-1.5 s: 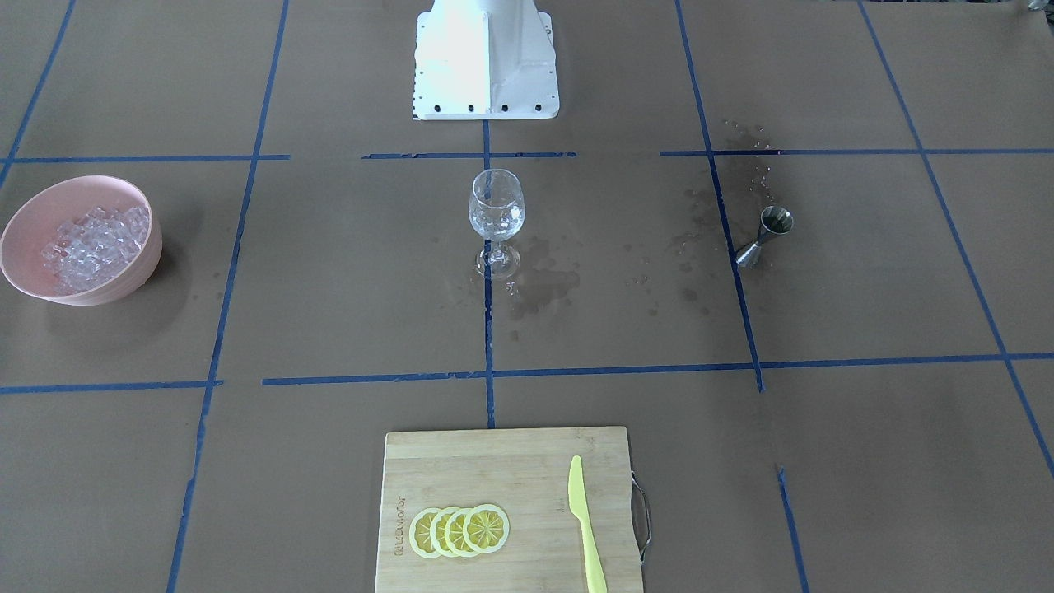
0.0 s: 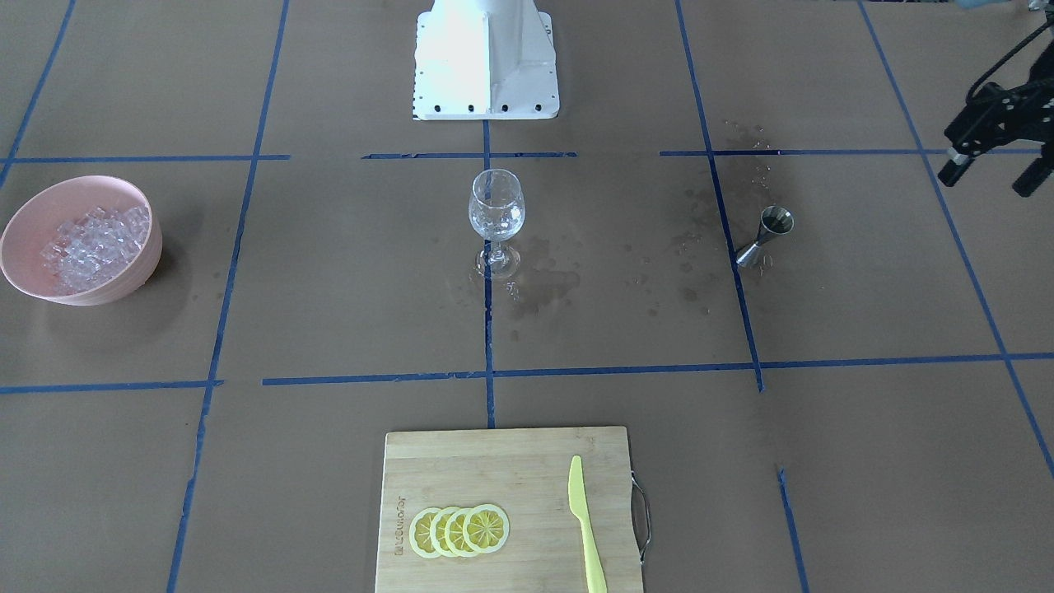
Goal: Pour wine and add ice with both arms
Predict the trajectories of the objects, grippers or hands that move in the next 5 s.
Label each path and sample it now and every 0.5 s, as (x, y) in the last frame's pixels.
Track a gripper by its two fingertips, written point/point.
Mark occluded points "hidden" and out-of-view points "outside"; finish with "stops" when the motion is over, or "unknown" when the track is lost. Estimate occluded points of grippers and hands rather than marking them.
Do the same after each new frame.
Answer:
robot's left gripper: (1023, 192)/(953, 182) (916, 169)/(858, 160) (839, 162)/(787, 157) (794, 160)/(743, 162) (794, 187)/(742, 192) (780, 217)/(728, 223) (777, 226)/(725, 233) (785, 233)/(733, 241) (785, 244)/(736, 253) (784, 249)/(739, 257) (781, 253)/(744, 260)

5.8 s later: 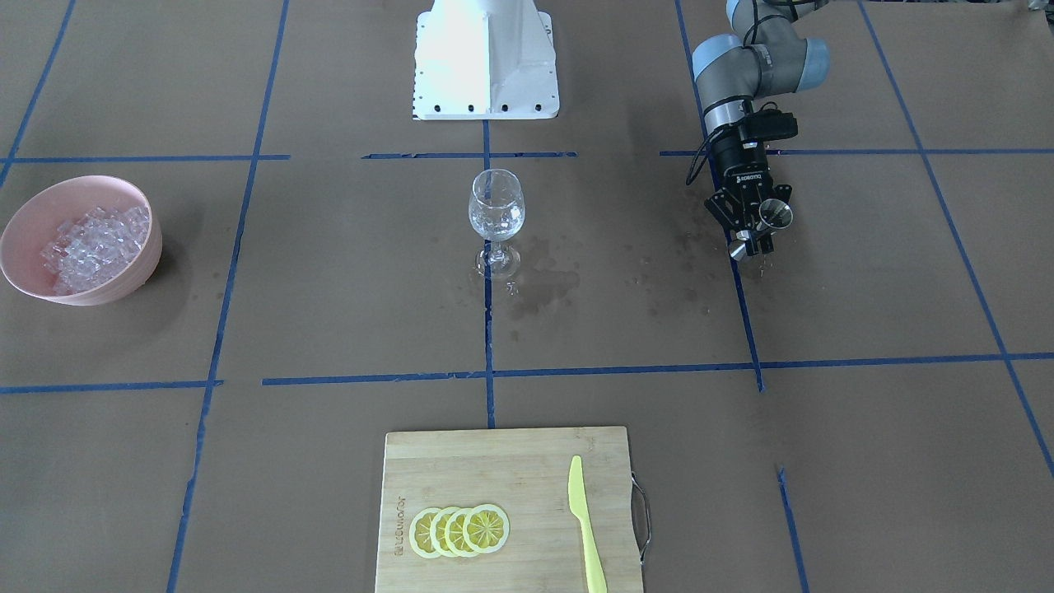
steel jigger: (762, 227) (766, 215) (723, 204) (676, 192) (628, 181) (597, 171) (567, 160) (543, 152) (554, 158) stops
robot's left gripper: (767, 254)/(756, 255) (773, 244)/(760, 246) (727, 242)/(712, 243) (657, 231)/(640, 231) (632, 219)/(616, 218) (605, 209)/(589, 208) (565, 190)/(550, 187) (550, 185)/(535, 183) (565, 189)/(553, 190) stops
robot's right gripper: outside outside outside outside outside (35, 218)/outside (52, 213)/outside stops

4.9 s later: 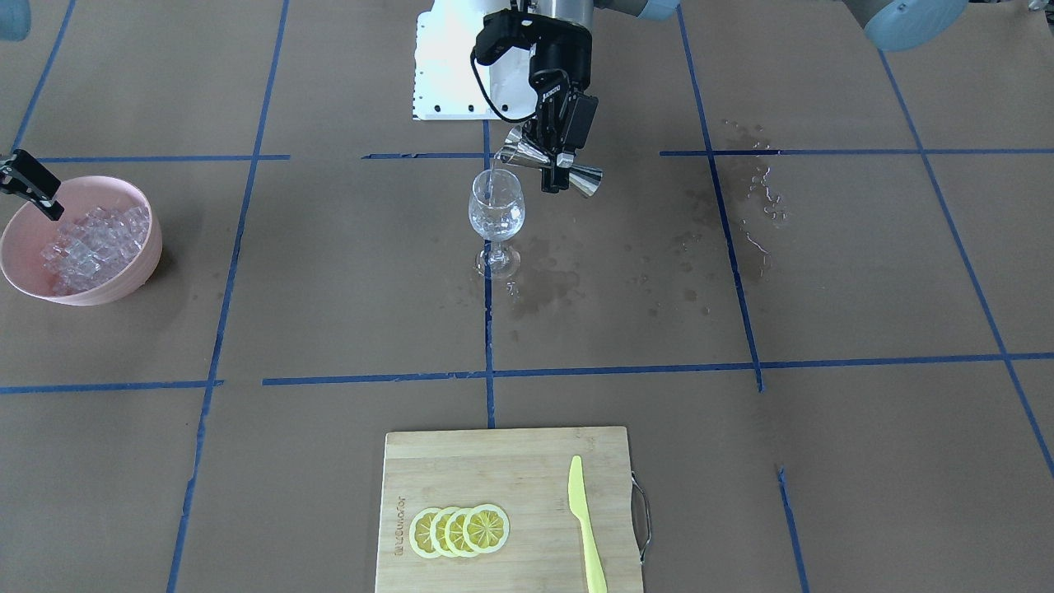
steel jigger: (550, 163) (554, 164) (558, 164) (561, 163) (564, 159) (574, 153) (597, 142) (618, 132) (622, 134) (626, 136) (632, 141)
robot's left gripper: (560, 189)/(552, 191) (565, 189)/(559, 193) (569, 189)/(565, 194) (569, 189)/(566, 194) (569, 189)/(566, 193) (583, 175)/(578, 180) (614, 160)/(609, 166) (629, 157)/(623, 163) (636, 159)/(630, 165) stops
robot's right gripper: (59, 217)/outside (62, 216)/outside (64, 216)/(0, 214) (65, 216)/(1, 214) (67, 217)/(4, 215) (68, 225)/(5, 222) (86, 240)/(23, 238) (106, 242)/(46, 240) (110, 257)/(61, 255) (103, 255)/(60, 253) (98, 245)/(57, 244)

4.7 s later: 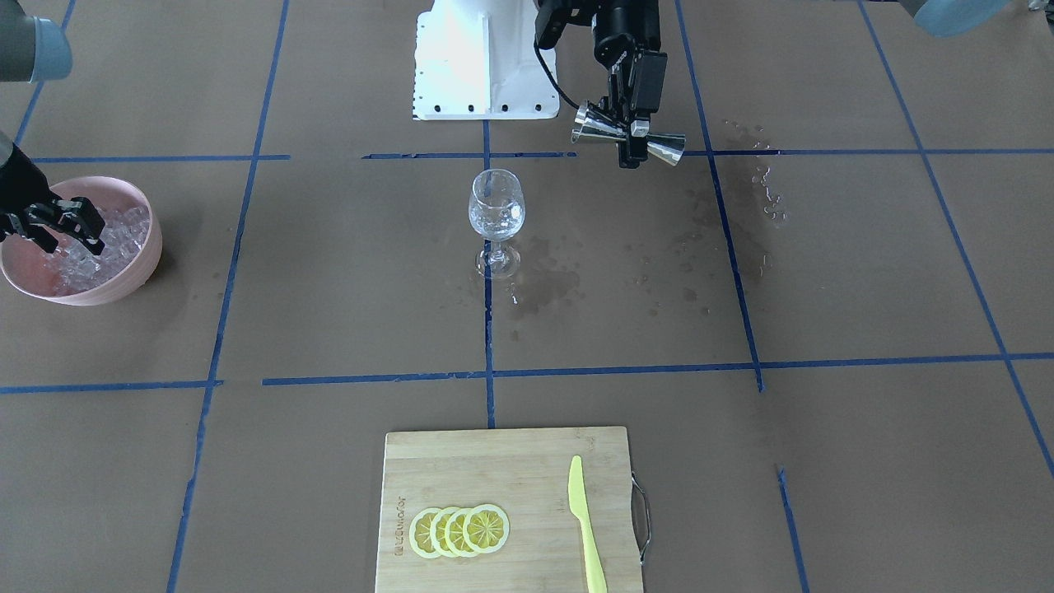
steel jigger: (627, 137) (635, 143) (640, 145) (645, 148) (656, 152) (700, 167) (745, 181) (768, 195) (780, 208) (790, 221) (787, 228)
clear ice cube: (77, 250) (77, 250) (77, 250) (77, 250) (75, 249) (61, 237) (46, 226) (51, 217) (65, 208) (77, 201) (80, 199)
robot's left gripper: (639, 160)/(632, 166) (646, 167)/(639, 173) (651, 170)/(643, 176) (658, 173)/(650, 178) (662, 175)/(654, 180) (688, 180)/(678, 185) (764, 205)/(750, 208) (782, 231)/(767, 232) (790, 243)/(775, 243) (793, 251)/(779, 252) (780, 261)/(768, 262)
robot's right gripper: (101, 251)/(58, 250) (97, 245)/(58, 243) (98, 249)/(60, 247) (98, 253)/(65, 252) (91, 252)/(73, 252) (84, 245)/(66, 245) (62, 230)/(43, 231) (71, 216)/(52, 217) (88, 205)/(69, 208) (103, 205)/(84, 208) (107, 205)/(89, 209)

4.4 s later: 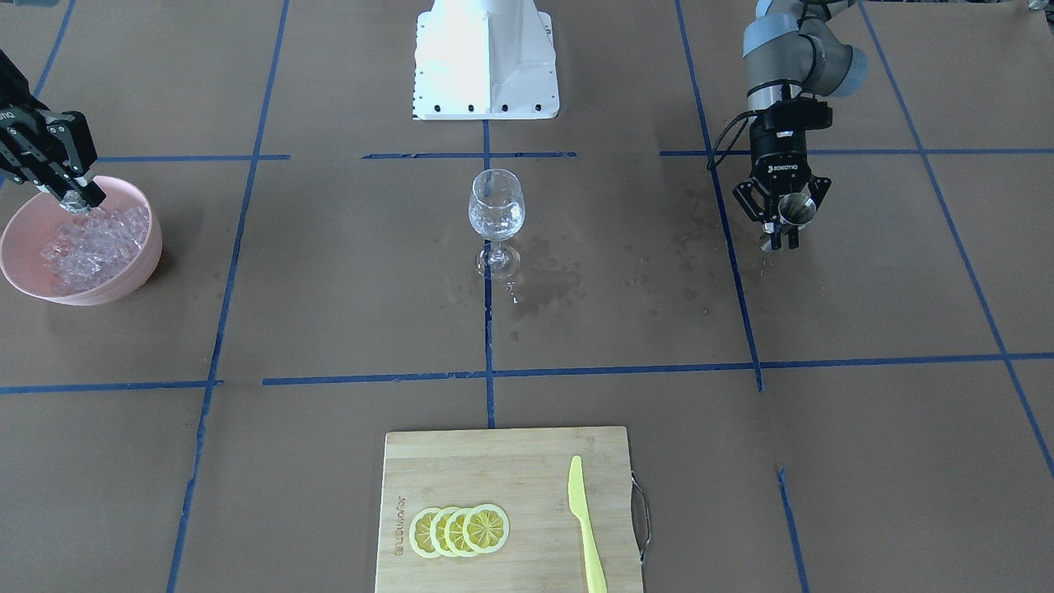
steel jigger: (790, 219) (787, 227) (784, 234) (781, 242) stops
clear ice cube: (76, 201) (80, 199) (83, 198) (87, 196) (115, 192) (143, 189) (218, 186) (306, 183) (383, 185) (428, 179) (464, 170)
robot's left gripper: (793, 249)/(779, 250) (783, 259)/(770, 259) (782, 268)/(770, 269) (782, 269)/(770, 270) (785, 268)/(767, 269) (792, 265)/(760, 267) (793, 251)/(738, 252) (792, 231)/(738, 228) (791, 195)/(738, 187) (795, 178)/(742, 169) (809, 172)/(753, 160)
robot's right gripper: (101, 205)/(82, 208) (107, 205)/(88, 209) (108, 203)/(90, 207) (112, 200)/(94, 205) (120, 198)/(101, 203) (159, 190)/(142, 197) (260, 183)/(244, 192) (330, 181)/(313, 190) (405, 184)/(387, 192) (471, 169)/(453, 177) (500, 161)/(482, 168)

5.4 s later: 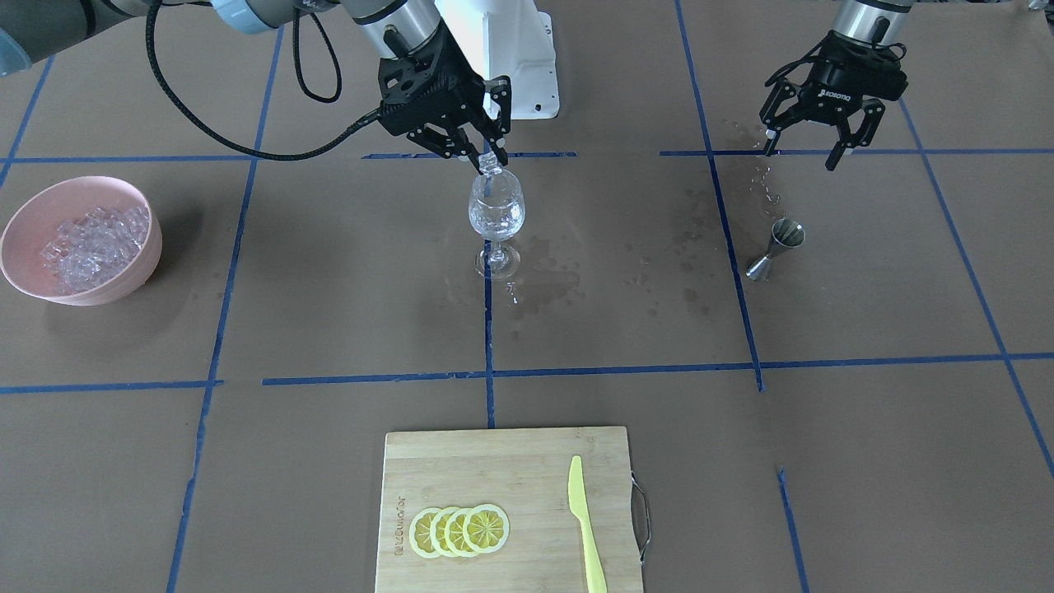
clear ice cube: (489, 163) (493, 190) (496, 214) stops
robot's left gripper: (826, 168)/(769, 155) (841, 163)/(782, 149) (849, 152)/(788, 137) (899, 149)/(832, 134) (964, 159)/(890, 144) outside/(978, 193) outside outside outside outside outside
robot's right gripper: (505, 162)/(487, 170) (521, 155)/(477, 173) (520, 152)/(458, 175) (471, 162)/(404, 179) (366, 207)/(293, 220) (207, 246)/(119, 258) (54, 248)/outside outside outside outside outside

